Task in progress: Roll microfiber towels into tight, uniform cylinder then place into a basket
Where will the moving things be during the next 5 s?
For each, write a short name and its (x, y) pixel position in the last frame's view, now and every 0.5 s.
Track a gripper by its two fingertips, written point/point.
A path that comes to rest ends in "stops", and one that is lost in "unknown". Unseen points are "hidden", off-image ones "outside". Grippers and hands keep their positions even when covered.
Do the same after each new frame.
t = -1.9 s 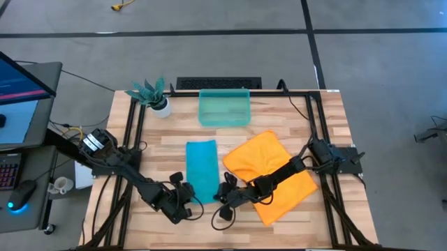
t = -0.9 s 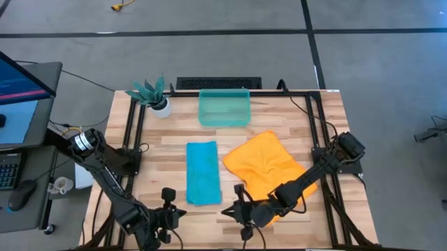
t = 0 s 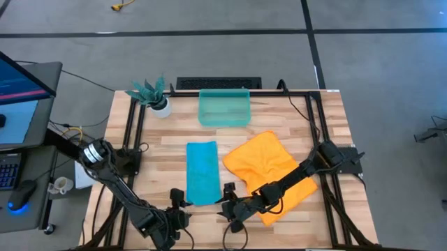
teal microfiber towel: (203, 173) (203, 173) (203, 173) (203, 173) (203, 174) (202, 189) (200, 192) (197, 182) (194, 171) (197, 184) (198, 195)
robot's left gripper: (193, 204)/(192, 213) (194, 197)/(193, 206) (192, 194)/(192, 203) (193, 198)/(193, 199) (192, 199)/(192, 199) (187, 217)/(187, 217) (184, 213)/(184, 213) (185, 185)/(185, 185) (181, 169)/(181, 169) (182, 195)/(182, 195) (181, 234)/(181, 234)
robot's right gripper: (217, 213)/(215, 202) (218, 207)/(217, 198) (218, 207)/(217, 197) (219, 204)/(218, 195) (217, 204)/(217, 203) (215, 220)/(215, 219) (213, 217)/(213, 216) (212, 186)/(212, 186) (210, 170)/(210, 170) (214, 199)/(214, 199) (217, 233)/(217, 233)

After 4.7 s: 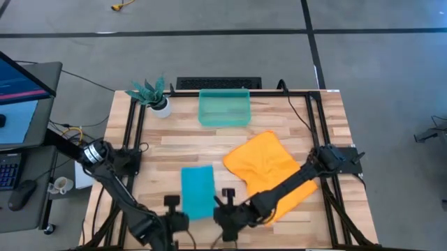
robot's left gripper: (183, 221)/(183, 221) (179, 217)/(179, 217) (177, 193)/(177, 193) (181, 193)/(181, 193) (179, 189)/(179, 194) (186, 190)/(187, 196) (189, 190)/(191, 195) stops
robot's right gripper: (216, 216)/(216, 215) (213, 222)/(213, 222) (209, 192)/(209, 192) (213, 189)/(213, 189) (213, 189)/(213, 188) (213, 190)/(214, 189) (212, 189)/(213, 187) (212, 190)/(213, 186) (212, 192)/(213, 188) (214, 195)/(216, 186) (208, 205)/(209, 193)

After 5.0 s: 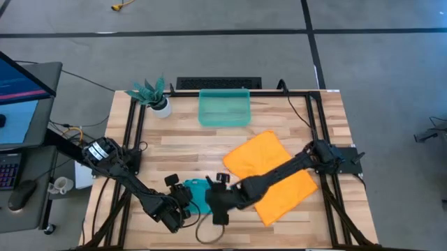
robot's left gripper: (189, 188)/(191, 193) (189, 188)/(191, 193) (189, 187)/(191, 193) (188, 185)/(189, 190) (188, 192)/(189, 198) (184, 202)/(185, 209) (184, 216)/(184, 223) (187, 211)/(187, 221) (188, 213)/(188, 224) (191, 198)/(193, 208) (191, 195)/(193, 202)
robot's right gripper: (208, 205)/(209, 193) (205, 207)/(206, 196) (211, 205)/(211, 197) (213, 205)/(214, 197) (211, 205)/(211, 197) (218, 208)/(218, 199) (217, 213)/(217, 204) (215, 209)/(215, 200) (217, 215)/(217, 205) (212, 214)/(212, 205) (210, 211)/(210, 206)

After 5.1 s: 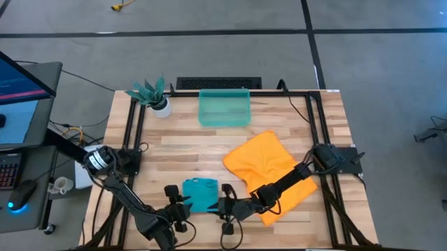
robot's left gripper: (191, 197)/(192, 203) (192, 203)/(192, 203) (190, 203)/(190, 203) (191, 204)/(191, 204) (187, 206)/(187, 206) (186, 205)/(186, 210) (185, 209)/(185, 220) (188, 211)/(187, 221) (192, 209)/(191, 218) (190, 207)/(190, 216) (188, 204)/(187, 213)
robot's right gripper: (207, 211)/(207, 208) (207, 208)/(207, 208) (211, 206)/(211, 206) (211, 206)/(211, 206) (210, 208)/(210, 207) (209, 215)/(209, 207) (216, 214)/(215, 203) (215, 217)/(214, 208) (216, 217)/(214, 208) stops

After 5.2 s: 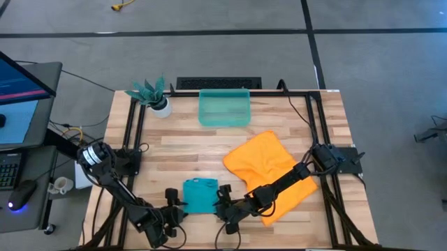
teal microfiber towel: (201, 196) (201, 196) (200, 196) (200, 196) (201, 196) (201, 195) (202, 200) (203, 206) (203, 207) (204, 204) (205, 204)
robot's left gripper: (188, 203)/(188, 212) (188, 206)/(188, 208) (189, 208)/(189, 209) (190, 209)/(190, 210) (190, 209)/(191, 210) (191, 208)/(191, 209) (190, 213)/(190, 214) (184, 217)/(184, 218) (184, 219)/(184, 220) (186, 216)/(186, 217) (184, 216)/(184, 222)
robot's right gripper: (214, 214)/(212, 206) (216, 214)/(214, 206) (216, 214)/(214, 206) (216, 214)/(214, 206) (216, 210)/(216, 202) (217, 207)/(217, 205) (218, 216)/(218, 215) (216, 226)/(216, 226) (219, 224)/(219, 223) (220, 218)/(220, 218) (220, 218)/(220, 218)

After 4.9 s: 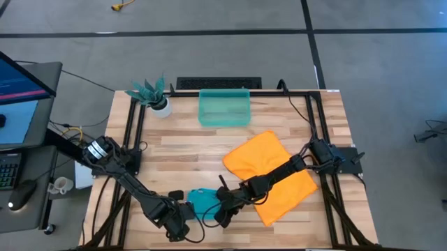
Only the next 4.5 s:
robot's left gripper: (184, 216)/(184, 221) (192, 223)/(191, 229) (194, 211)/(194, 214) stops
robot's right gripper: (220, 218)/(220, 218) (220, 218)/(220, 217) (219, 217)/(220, 217) (218, 218)/(219, 216) (222, 218)/(225, 212) (226, 221)/(226, 212) (223, 225)/(220, 217) (219, 221)/(216, 214) (220, 217)/(219, 211) (219, 217)/(217, 208)

